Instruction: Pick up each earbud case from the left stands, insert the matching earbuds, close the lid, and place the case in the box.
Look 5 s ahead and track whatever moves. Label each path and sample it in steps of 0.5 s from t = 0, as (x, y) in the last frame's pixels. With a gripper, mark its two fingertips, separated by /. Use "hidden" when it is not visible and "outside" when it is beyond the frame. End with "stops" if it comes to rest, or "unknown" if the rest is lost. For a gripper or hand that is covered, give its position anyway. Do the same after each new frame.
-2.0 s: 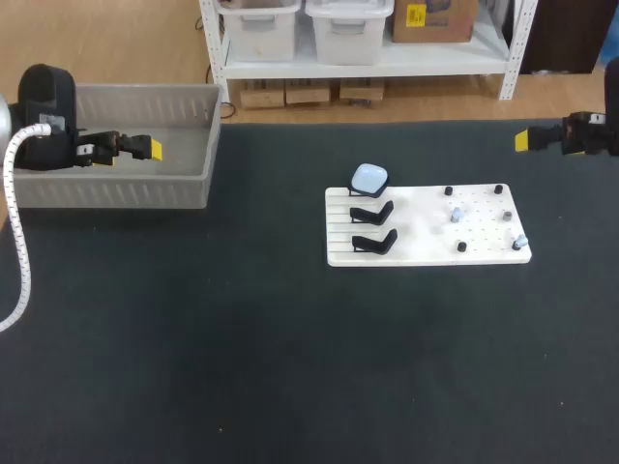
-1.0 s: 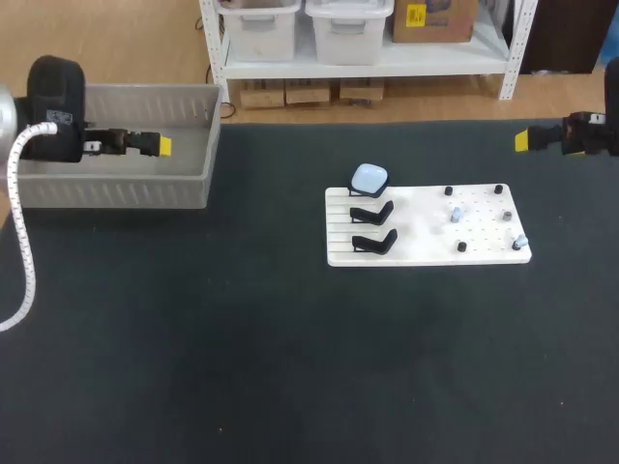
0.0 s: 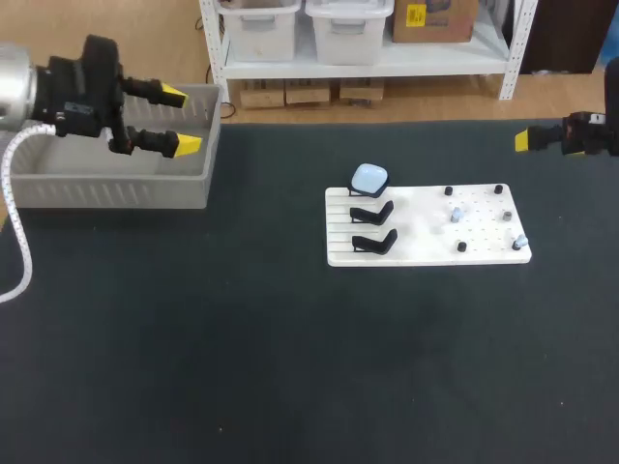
robot's left gripper: (184, 102)/(197, 142) (230, 112)/(231, 150) (240, 118)/(236, 152) (248, 128)/(244, 163) (287, 139)/(282, 175) (310, 146)/(304, 179) (319, 152)/(315, 186) (323, 160)/(320, 191) (339, 162)/(337, 189) (348, 166)/(347, 187) (360, 168)/(358, 188)

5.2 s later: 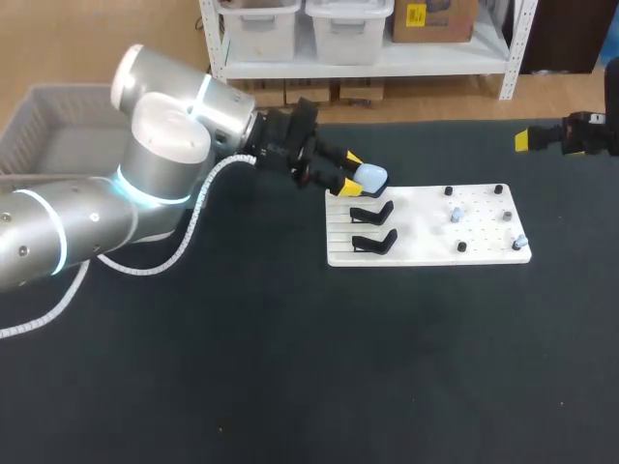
light blue earbud case: (369, 179) (369, 179) (370, 173) (371, 166) (377, 153) (375, 160) (378, 164) stops
robot's left gripper: (362, 169)/(360, 188) (366, 170)/(364, 187) (368, 173)/(367, 185) (369, 166)/(368, 175) (376, 153)/(374, 162) (376, 158)/(374, 168) (377, 162)/(376, 173) stops
robot's right gripper: (519, 145)/(562, 148) (519, 145)/(562, 148) (519, 145)/(562, 148) (519, 145)/(562, 148) (519, 145)/(562, 148) (519, 145)/(562, 148) (519, 145)/(562, 148) (519, 145)/(562, 148) (498, 156)/(540, 153) (447, 178)/(489, 169) (399, 185)/(443, 178)

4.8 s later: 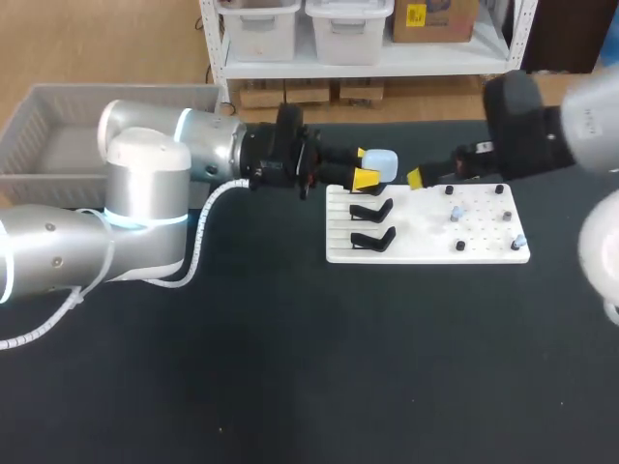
robot's right gripper: (415, 183)/(458, 176) (386, 183)/(431, 177) (382, 180)/(428, 175) (380, 178)/(426, 176) (382, 173)/(428, 171) (385, 163)/(431, 163) (411, 164)/(459, 154) (466, 203)/(521, 188) (494, 233)/(551, 216) (503, 244)/(549, 229) (508, 245)/(534, 236)

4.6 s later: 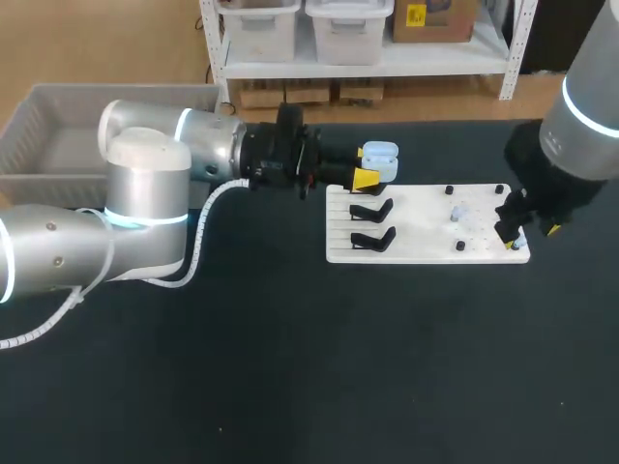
light blue earbud: (520, 242) (520, 242) (520, 242) (520, 242) (520, 242) (521, 241) (519, 236) (500, 217) (450, 204) (442, 200) (434, 187)
robot's right gripper: (507, 243)/(543, 231) (510, 246)/(536, 237) (510, 245)/(532, 237) (512, 246)/(531, 240) (512, 248)/(530, 242) (512, 247)/(529, 241) (516, 244)/(526, 241) (499, 218)/(510, 214) (447, 205)/(460, 202) (438, 203)/(450, 200) (427, 180)/(440, 181)

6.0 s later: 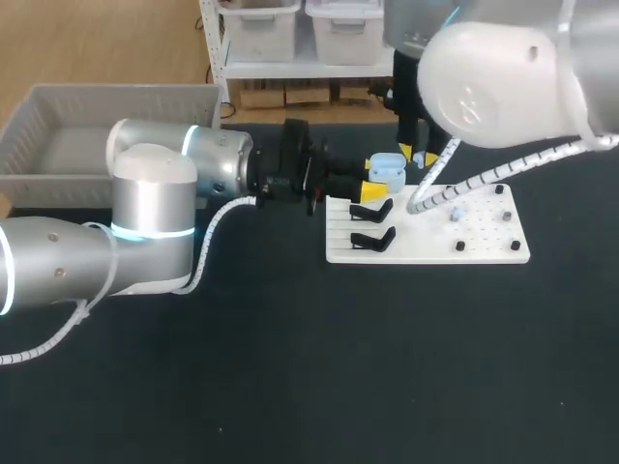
light blue earbud: (419, 160) (421, 159) (422, 158) (410, 156) (399, 156) (396, 162) (396, 164) (397, 165) (398, 167) stops
robot's right gripper: (416, 160)/(428, 163) (422, 159)/(433, 163) (423, 158)/(434, 162) (411, 161)/(422, 165) (401, 157)/(412, 161) (398, 162)/(408, 166) (396, 163)/(406, 168) (397, 165)/(407, 169) (398, 167)/(408, 171) (382, 156)/(417, 171) (425, 162)/(454, 174)

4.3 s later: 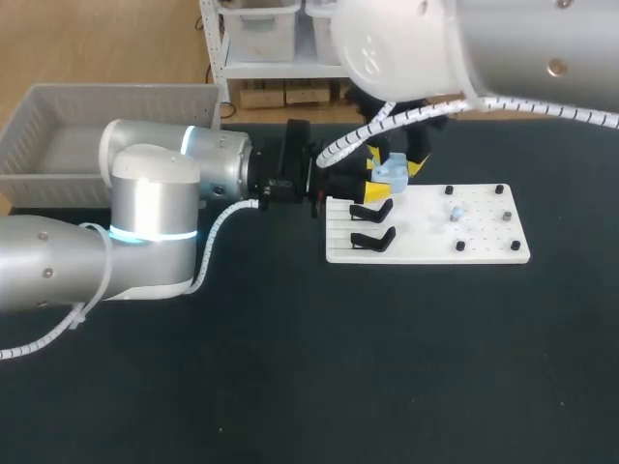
light blue earbud: (457, 213) (457, 213) (457, 213) (457, 213) (457, 213) (457, 213) (457, 213) (457, 212) (457, 212) (459, 200) (467, 170)
robot's right gripper: (388, 165)/(412, 174) (403, 151)/(431, 163) (454, 174)/(483, 185) (457, 193)/(482, 201) (453, 203)/(477, 209) (452, 211)/(473, 217) (452, 214)/(470, 219) (453, 213)/(467, 217) (455, 215)/(465, 218) (455, 202)/(465, 205) (458, 165)/(470, 168)

